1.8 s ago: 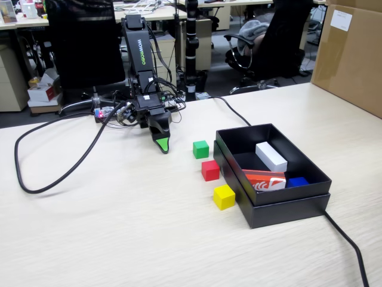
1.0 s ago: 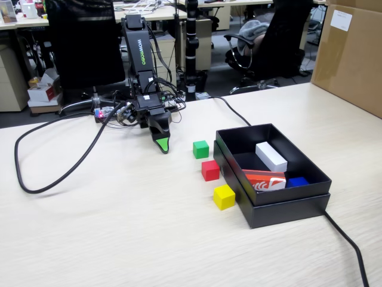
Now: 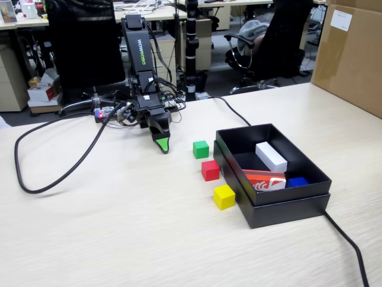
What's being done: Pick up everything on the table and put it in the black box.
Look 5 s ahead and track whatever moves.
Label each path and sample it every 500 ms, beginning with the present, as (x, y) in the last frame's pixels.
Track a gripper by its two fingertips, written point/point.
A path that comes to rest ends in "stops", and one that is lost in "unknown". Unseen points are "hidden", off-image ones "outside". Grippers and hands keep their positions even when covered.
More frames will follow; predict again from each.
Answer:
green cube: (201, 149) (201, 149) (201, 149) (201, 149) (201, 149) (200, 149) (199, 148) (200, 133) (234, 122) (248, 136) (258, 161)
robot gripper: (165, 153)/(166, 151) (165, 153)/(166, 151) (167, 138)/(171, 139) (182, 129)/(190, 130) (190, 138)/(200, 141) (194, 142)/(203, 148) (196, 144)/(205, 152) (197, 131)/(206, 141) (231, 121)/(243, 128) (243, 133)/(260, 142) (245, 149)/(266, 149)

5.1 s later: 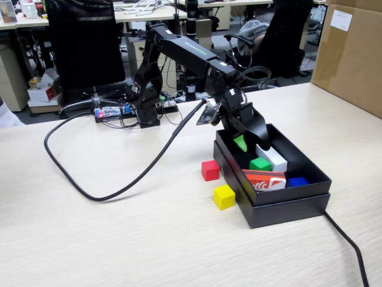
red cube: (210, 170) (210, 170) (210, 170) (210, 170) (214, 166) (231, 146) (248, 125) (253, 140) (254, 159) stops
robot gripper: (245, 152)/(267, 149) (213, 143)/(228, 133) (210, 152)/(224, 147) (206, 160)/(220, 161) (207, 163)/(221, 169) (224, 145)/(240, 149) (242, 127)/(259, 130) (244, 138)/(263, 137) (241, 149)/(260, 143) (230, 136)/(247, 118) (202, 166)/(216, 164)

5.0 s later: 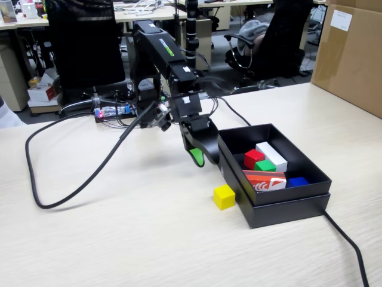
yellow cube: (224, 197) (224, 197) (224, 197) (224, 197) (225, 196) (223, 194) (217, 172) (231, 138) (242, 140) (246, 144) (238, 152)
robot gripper: (202, 166)/(216, 164) (213, 182)/(229, 179) (214, 187)/(229, 186) (216, 192)/(229, 194) (217, 192)/(227, 195) (215, 189)/(224, 191) (210, 167)/(218, 170) (222, 132)/(231, 133) (234, 134)/(245, 137) (237, 140)/(256, 142) (232, 131)/(253, 122)

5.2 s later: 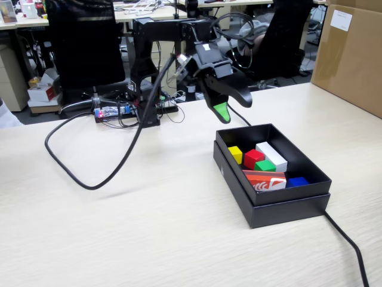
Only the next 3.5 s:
robot gripper: (228, 123)/(248, 107) (189, 148)/(198, 140) (169, 149)/(172, 137) (166, 149)/(167, 142) (167, 151)/(167, 149) stops

